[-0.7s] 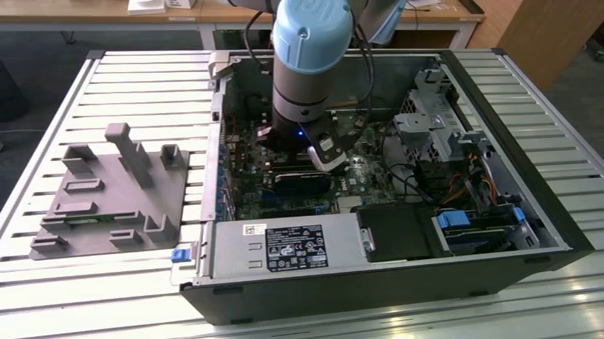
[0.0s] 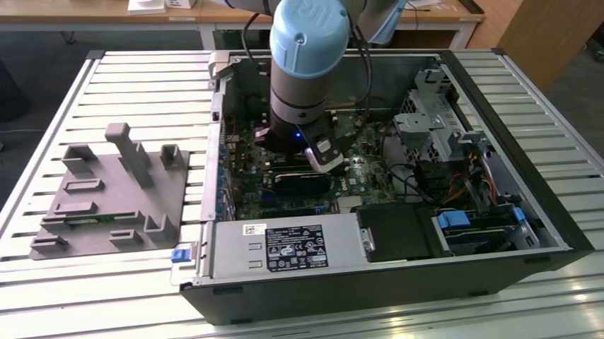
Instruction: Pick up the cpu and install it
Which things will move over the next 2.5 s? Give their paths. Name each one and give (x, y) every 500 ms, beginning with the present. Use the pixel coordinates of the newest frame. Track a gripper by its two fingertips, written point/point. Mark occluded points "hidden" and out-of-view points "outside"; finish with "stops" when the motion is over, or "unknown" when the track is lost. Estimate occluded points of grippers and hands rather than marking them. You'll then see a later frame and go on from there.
gripper: (289, 160)/(289, 160) (289, 159)/(289, 159) (290, 156)/(289, 156) (290, 153)/(289, 153) (290, 149)/(289, 149) (290, 145)/(290, 145)

